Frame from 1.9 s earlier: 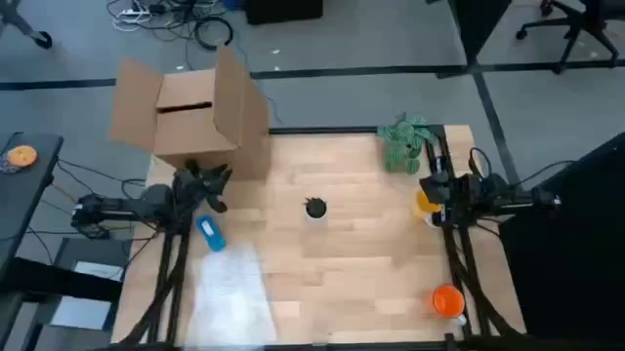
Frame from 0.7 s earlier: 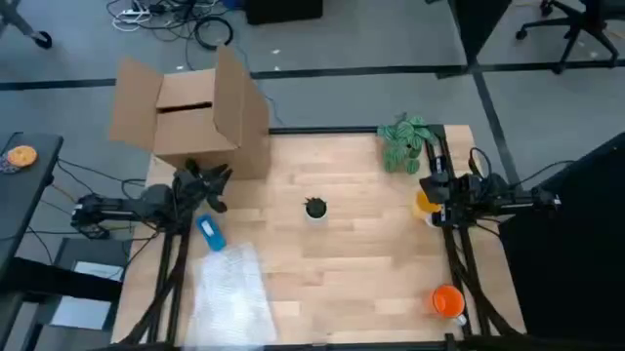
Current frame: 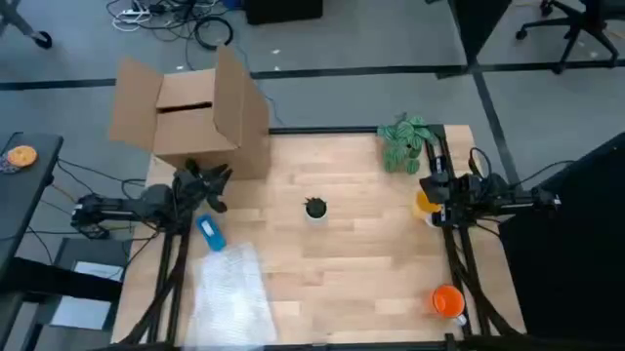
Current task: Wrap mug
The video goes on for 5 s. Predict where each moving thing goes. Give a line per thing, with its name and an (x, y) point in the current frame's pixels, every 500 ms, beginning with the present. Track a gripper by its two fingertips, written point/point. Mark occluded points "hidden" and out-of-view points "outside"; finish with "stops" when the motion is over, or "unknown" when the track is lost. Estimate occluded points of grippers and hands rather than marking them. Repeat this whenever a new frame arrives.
cardboard box: (194, 118) (194, 118) (202, 122) stops
left gripper: (228, 165)/(232, 171) (228, 165)/(232, 171) (237, 187)/(239, 193) (243, 201)/(243, 209) (243, 210)/(242, 218) (243, 205)/(243, 213) (250, 217)/(250, 225) (248, 241)/(248, 249) (229, 282)/(229, 290) (211, 304)/(210, 313) (194, 291)/(191, 299)

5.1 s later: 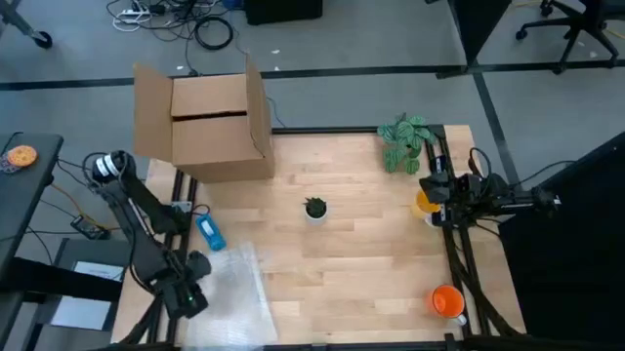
bubble wrap sheet: (229, 299) (229, 299) (229, 299) (230, 299) (229, 300) (225, 300) (229, 298) (237, 297) (242, 295) stops
left gripper: (189, 287)/(187, 294) (191, 279)/(191, 290) (193, 282)/(193, 291) (196, 283)/(196, 289) (198, 281)/(198, 286) (199, 275)/(201, 279) (209, 268)/(211, 272) (215, 265)/(217, 270) (224, 263)/(225, 267) (229, 257)/(235, 265) (228, 254)/(233, 262)
right gripper: (422, 179)/(420, 184) (422, 179)/(420, 184) (424, 168)/(422, 173) (425, 168)/(423, 173) (420, 177)/(418, 181) (409, 195)/(407, 198) (387, 216)/(388, 221) (325, 238)/(327, 248) (276, 262)/(277, 273) (270, 272)/(270, 283) (274, 272)/(274, 277)

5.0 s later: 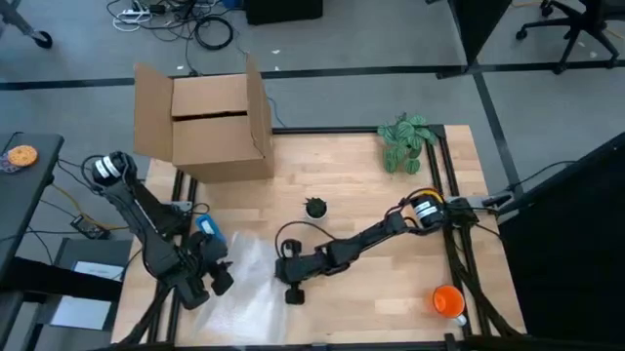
bubble wrap sheet: (244, 292) (246, 292) (253, 293) (254, 293) (259, 294) (261, 294) (261, 294) (260, 294) (261, 292) (272, 290) (283, 288)
left gripper: (228, 254)/(233, 262) (226, 253)/(229, 261) (239, 263)/(240, 274) (238, 264)/(239, 280) (239, 295)/(237, 312) (236, 307)/(233, 323) (242, 289)/(245, 302) (251, 305)/(252, 309) (281, 276)/(282, 279) (319, 272)/(319, 276) (325, 271)/(325, 279)
right gripper: (274, 272)/(274, 277) (272, 275)/(272, 278) (276, 288)/(276, 291) (276, 289)/(276, 292) (279, 287)/(279, 290) (282, 284)/(282, 287) (278, 286)/(278, 289) (278, 279)/(279, 288) (305, 271)/(306, 291) (317, 273)/(317, 291) (332, 258)/(331, 274)

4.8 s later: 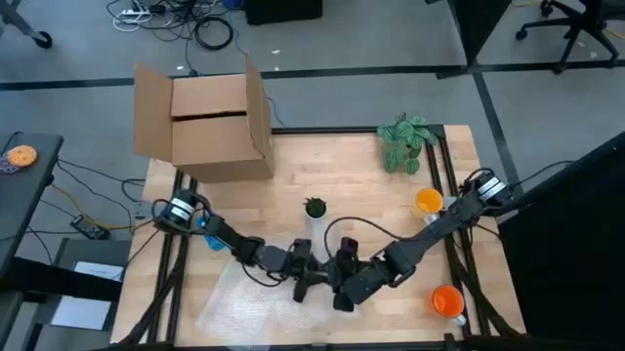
orange mug: (446, 302) (446, 302) (446, 302) (446, 302) (446, 302) (446, 302) hidden (446, 302) (446, 302) (446, 302) (411, 297)
left gripper: (332, 272)/(332, 277) (313, 270)/(314, 283) (308, 268)/(309, 280) (304, 267)/(305, 279) (296, 270)/(298, 282) (284, 268)/(285, 279) (284, 264)/(286, 274) (288, 257)/(290, 270) (289, 256)/(290, 270) (285, 256)/(286, 269) (279, 257)/(279, 270)
right gripper: (321, 264)/(320, 281) (348, 248)/(347, 264) (330, 260)/(330, 270) (329, 264)/(330, 269) (353, 256)/(354, 261) (381, 246)/(384, 260) (420, 267)/(421, 285) (435, 292)/(439, 307) (435, 299)/(438, 307) (433, 297)/(437, 305) (403, 291)/(406, 298)

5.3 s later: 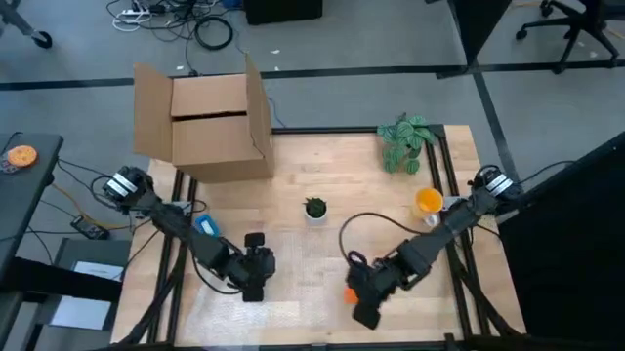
orange mug: (360, 292) (305, 294) (311, 283) (317, 271) (320, 265) (320, 267) (316, 269) (312, 270) (311, 271) hidden (311, 271)
left gripper: (272, 258)/(272, 272) (258, 272)/(256, 287) (269, 269)/(269, 284) (280, 267)/(281, 281) (292, 264)/(295, 279) (300, 264)/(303, 278) (301, 265)/(303, 280) (299, 264)/(301, 279) (292, 261)/(293, 276) (288, 258)/(289, 274) (286, 258)/(287, 275)
right gripper: (357, 282)/(361, 290) (307, 282)/(311, 290) (309, 277)/(312, 284) (311, 271)/(314, 278) (312, 269)/(314, 275) (312, 271)/(314, 277) (309, 272)/(311, 279) (304, 273)/(306, 280) (302, 270)/(304, 282) (303, 264)/(305, 279) (326, 245)/(328, 261)

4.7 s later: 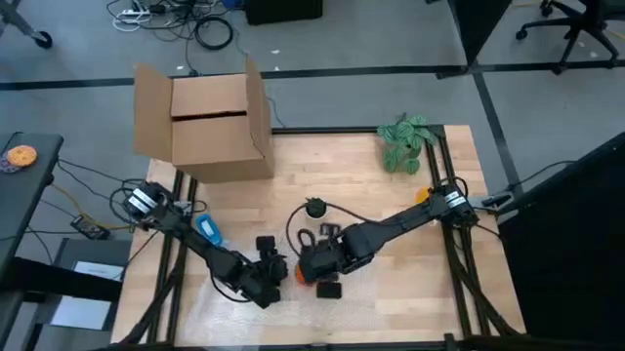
left gripper: (287, 256)/(288, 273) (286, 259)/(286, 276) (285, 261)/(284, 279) (286, 260)/(285, 277) (287, 259)/(287, 274) (293, 261)/(293, 276) (299, 258)/(300, 274) (301, 256)/(302, 272) (301, 256)/(302, 272) (303, 253)/(304, 269) (308, 247)/(308, 263)
right gripper: (311, 254)/(311, 271) (336, 239)/(339, 254) (361, 226)/(365, 240) (364, 224)/(365, 240) (353, 223)/(350, 240) (343, 229)/(335, 246) (352, 229)/(345, 246) (361, 224)/(357, 239) (360, 227)/(356, 236) (346, 233)/(344, 239) (326, 239)/(324, 243)

